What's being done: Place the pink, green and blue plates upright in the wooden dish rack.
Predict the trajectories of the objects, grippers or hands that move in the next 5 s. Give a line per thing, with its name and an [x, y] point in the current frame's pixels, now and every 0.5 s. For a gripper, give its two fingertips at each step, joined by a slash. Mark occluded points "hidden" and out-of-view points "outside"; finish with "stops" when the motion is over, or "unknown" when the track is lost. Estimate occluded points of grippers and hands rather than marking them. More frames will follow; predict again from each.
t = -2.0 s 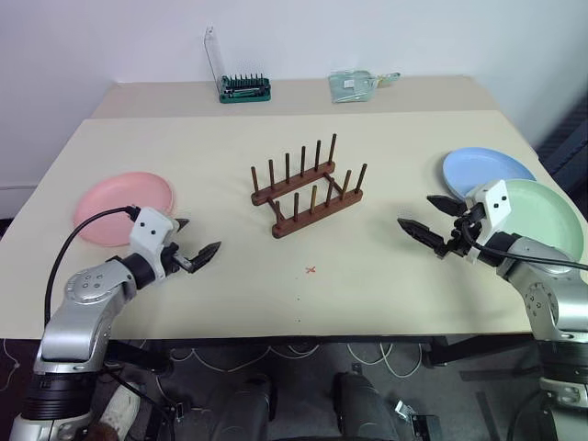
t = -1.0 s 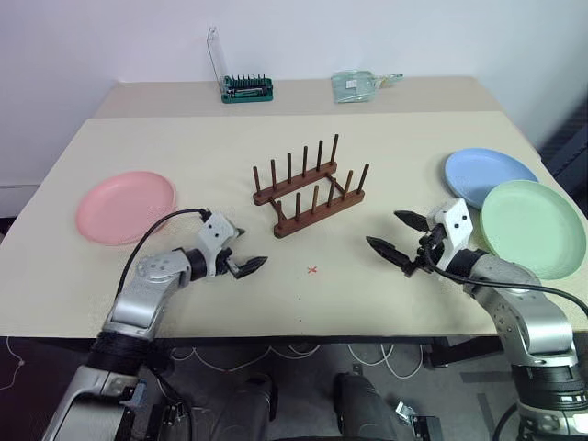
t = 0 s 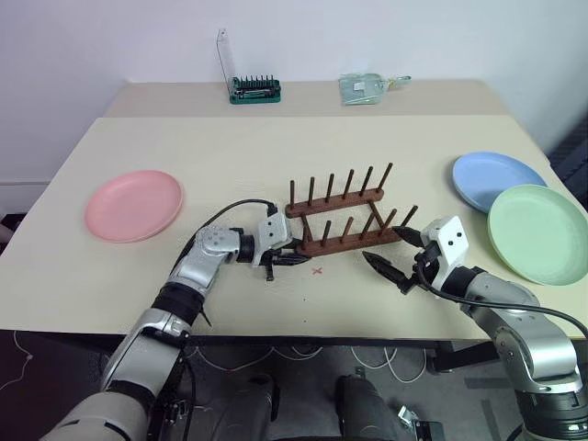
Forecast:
wooden dish rack: [347, 215] [339, 214] [340, 210] [342, 203] [345, 198] stops
pink plate: [133, 206] [121, 212] [122, 212] [124, 211] [125, 210] [125, 210] [159, 188] [214, 153] [268, 118] [313, 103] [367, 83]
green plate: [540, 234] [526, 226] [526, 226] [529, 228] stops
blue plate: [500, 184] [485, 178] stops
left gripper: [311, 258]/[302, 242] [285, 261]/[281, 248] [282, 259]/[281, 257] [300, 246]/[298, 243] [295, 236]/[293, 234] [110, 212]/[107, 194] [103, 193]/[97, 178] [162, 148]/[159, 138] [221, 103]/[220, 98] [203, 97]/[190, 96] [176, 89]/[148, 93]
right gripper: [362, 252]/[391, 227] [384, 254]/[399, 241] [389, 251]/[391, 249] [379, 236]/[381, 234] [376, 234]/[379, 232] [334, 241]/[351, 209] [318, 237]/[333, 193] [309, 214]/[322, 166] [300, 192]/[311, 139] [327, 167]/[339, 133] [362, 136]/[372, 122]

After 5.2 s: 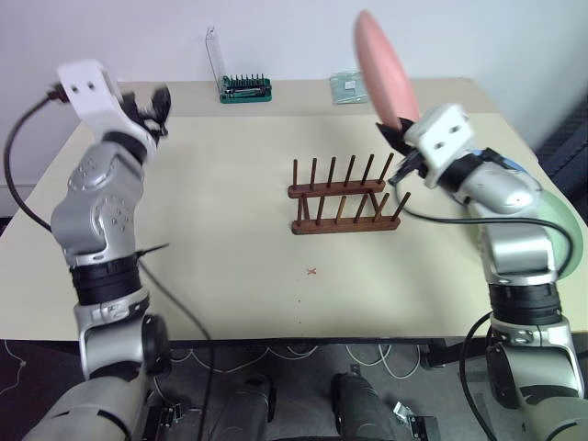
pink plate: [388, 75] [402, 115] [404, 151] [400, 165] stops
green plate: [530, 229] [530, 229] [530, 229] [530, 229] [530, 229] [552, 196] [475, 133] [355, 91] [357, 139] [355, 164] [356, 167]
left gripper: [165, 86]/[131, 92] [258, 215]/[238, 197] [278, 242]/[262, 220] [283, 245]/[268, 224] [292, 250]/[277, 228] stops
right gripper: [376, 123]/[386, 118] [397, 140]/[404, 138] [400, 153]/[419, 147] [442, 189]/[477, 172] [480, 232]/[502, 217] [511, 219]/[520, 209] [452, 159]/[460, 152] [352, 107]/[360, 103] [352, 124]/[360, 122] [356, 131]/[372, 124] [404, 147]/[438, 125]

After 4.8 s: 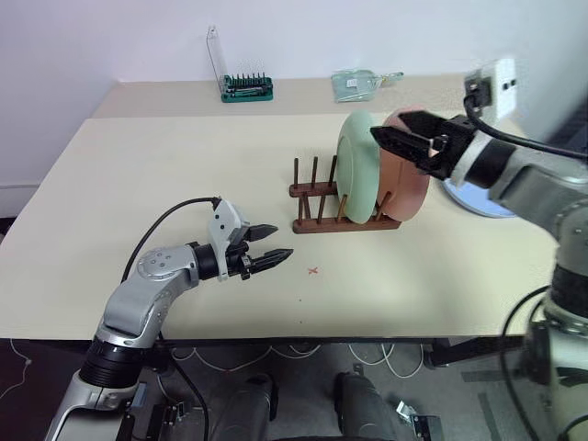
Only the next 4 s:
blue plate: [486, 182] [483, 181] [510, 120] [543, 43] hidden [307, 112] [310, 149] [309, 167] [312, 168]
left gripper: [294, 250]/[278, 228] [296, 249]/[281, 227] [295, 249]/[280, 226] [292, 249]/[276, 226] [282, 247]/[266, 225] [260, 243]/[243, 222] [261, 241]/[245, 220] [264, 241]/[247, 221] [266, 242]/[250, 221]
right gripper: [369, 129]/[398, 114] [457, 175]/[497, 141] [476, 134]/[504, 112] [504, 61]/[517, 52] [450, 34]/[459, 33] [301, 118]/[310, 116] [303, 138]/[311, 136] [324, 146]/[340, 133] [362, 150]/[387, 119]

